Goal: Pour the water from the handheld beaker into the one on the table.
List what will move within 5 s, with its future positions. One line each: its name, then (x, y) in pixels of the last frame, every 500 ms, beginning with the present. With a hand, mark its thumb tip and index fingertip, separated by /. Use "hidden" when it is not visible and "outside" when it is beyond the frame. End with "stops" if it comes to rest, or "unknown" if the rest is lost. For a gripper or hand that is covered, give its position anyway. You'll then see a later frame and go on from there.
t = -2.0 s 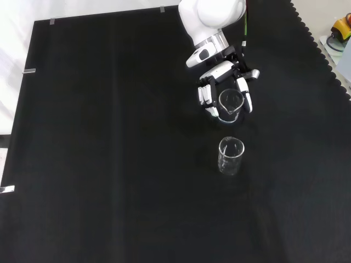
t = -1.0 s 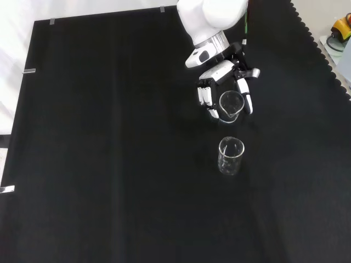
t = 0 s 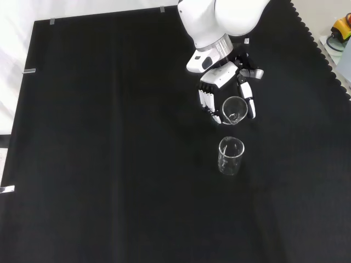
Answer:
clear glass beaker: (234, 111) (236, 113) (236, 116) (235, 119) (234, 120) (234, 116) (231, 118) (234, 119) (234, 122) (236, 124) (237, 124)
five-fingered robot hand: (253, 117)/(220, 123) (255, 120)/(222, 126) (254, 123)/(221, 129) (253, 126)/(220, 132) (253, 127)/(219, 132) (253, 122)/(220, 128) (251, 124)/(217, 129) (253, 125)/(220, 131) (254, 128)/(220, 134) (256, 130)/(222, 136) (256, 130)/(223, 136)

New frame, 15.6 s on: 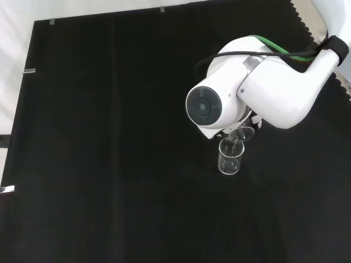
clear glass beaker: (239, 126) (240, 126) (241, 126) (241, 125) (240, 125) (240, 125) (240, 124) (240, 123) (239, 119) (238, 114) (237, 111)
five-fingered robot hand: (259, 128)/(224, 136) (260, 128)/(225, 136) (260, 127)/(225, 136) (260, 127)/(225, 136) (260, 127)/(225, 136) (259, 126)/(225, 135) (259, 125)/(224, 134) (259, 125)/(224, 133) (259, 123)/(223, 129) (257, 120)/(222, 123) (256, 118)/(220, 120)

